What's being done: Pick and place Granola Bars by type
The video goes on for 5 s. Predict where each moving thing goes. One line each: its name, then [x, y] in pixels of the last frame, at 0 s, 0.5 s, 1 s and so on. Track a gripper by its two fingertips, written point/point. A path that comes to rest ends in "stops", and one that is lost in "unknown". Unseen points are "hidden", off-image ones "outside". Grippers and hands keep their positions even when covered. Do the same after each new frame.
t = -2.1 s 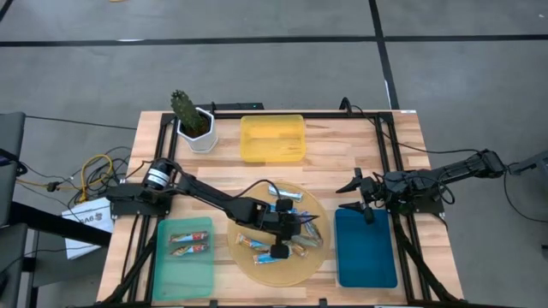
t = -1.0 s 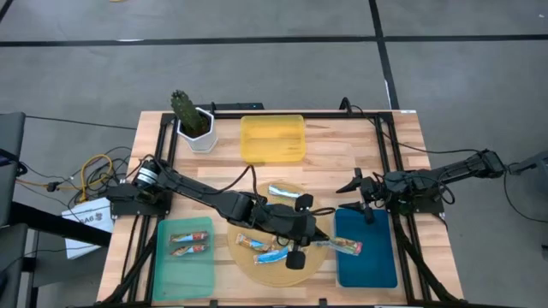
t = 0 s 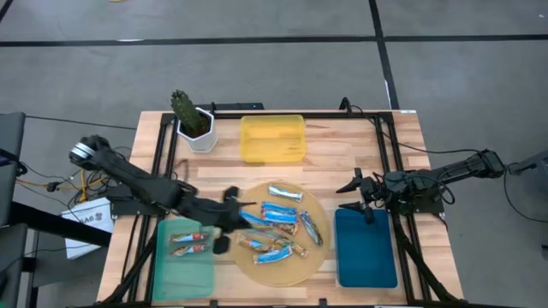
green and red granola bar: [267, 232] [236, 222] [205, 211] [189, 233] [185, 243] [184, 250] [185, 256] [184, 264] stops
robot's left gripper: [251, 226]/[251, 226] [205, 212]/[205, 212] [199, 210]/[199, 210] [186, 228]/[186, 228] [175, 241]/[175, 241] [176, 247]/[176, 247] [178, 259]/[178, 259] [179, 261]/[180, 263] [179, 260]/[179, 265] [178, 256]/[175, 263] [181, 245]/[177, 251]

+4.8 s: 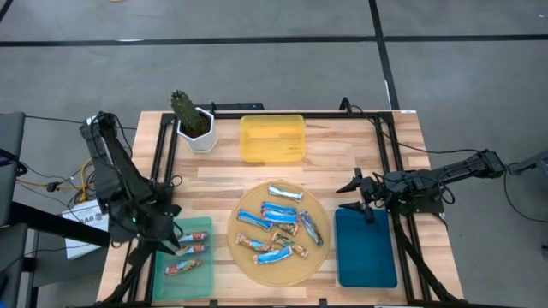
robot's left gripper: [179, 248]/[175, 254] [194, 236]/[191, 243] [245, 212]/[246, 218] [270, 196]/[272, 202] [274, 212]/[274, 218] [275, 216]/[275, 224] [277, 212]/[276, 225] [278, 209]/[277, 221] [276, 211]/[275, 223] [277, 215]/[276, 221] [277, 217]/[277, 219]

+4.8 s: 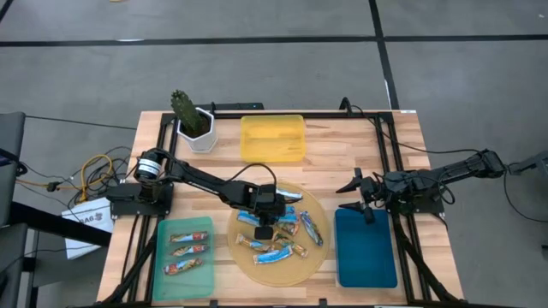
blue granola bar with red end: [280, 217] [289, 215] [316, 203] [314, 204] [286, 200] [235, 201] [212, 205] [208, 209] [189, 234] [182, 236] [183, 237]
robot's left gripper: [276, 216]/[276, 220] [287, 216]/[287, 218] [313, 206]/[313, 208] [314, 210]/[314, 212] [288, 203]/[288, 206] [234, 204]/[233, 206] [212, 207]/[212, 209] [206, 214]/[206, 215] [180, 239]/[180, 240] [176, 239]/[176, 241] [175, 242]/[174, 244]

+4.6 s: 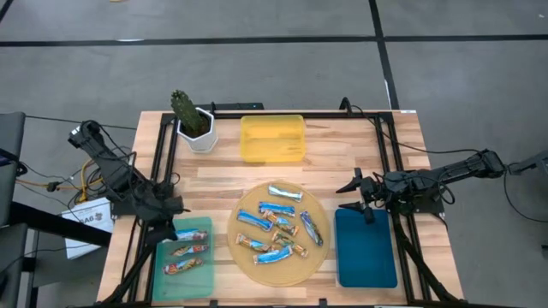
blue granola bar with red end: [181, 235] [184, 238] [187, 240] [189, 242] stops
robot's left gripper: [176, 238]/[176, 240] [175, 242]/[174, 244] [176, 244]/[176, 246] [181, 243]/[181, 245] [182, 244]/[182, 246] [182, 244]/[181, 250] [182, 246]/[179, 253] [194, 244]/[189, 250] [203, 236]/[198, 243] [226, 239]/[223, 247] [254, 238]/[251, 246]

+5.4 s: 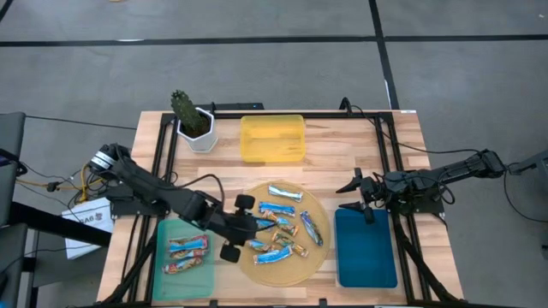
orange and blue granola bar: [254, 244] [254, 244] [254, 244] [254, 244] [255, 244] [255, 245] [260, 245] [268, 244] [280, 242] [291, 224] [296, 180]
robot's left gripper: [258, 229]/[256, 236] [250, 233]/[248, 240] [250, 236]/[247, 247] [250, 235]/[246, 248] [250, 234]/[246, 248] [249, 238]/[246, 249] [249, 243]/[247, 249] [256, 245]/[255, 249] [277, 242]/[276, 247] [287, 236]/[286, 242] [295, 192]/[296, 196]

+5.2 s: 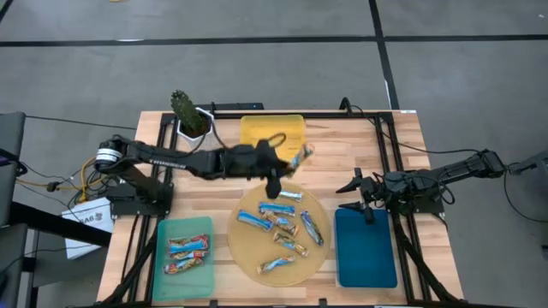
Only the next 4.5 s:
orange and blue granola bar: [299, 160] [284, 122] [265, 115] [258, 120] [251, 124] hidden hidden hidden hidden hidden
robot's left gripper: [293, 166]/[295, 170] [280, 132]/[283, 135] [263, 126]/[267, 127] [256, 129]/[259, 129] [252, 134]/[255, 134] [252, 144]/[256, 144] [253, 146]/[257, 146] [252, 146]/[259, 146] [275, 140]/[280, 143] [300, 154]/[300, 161]

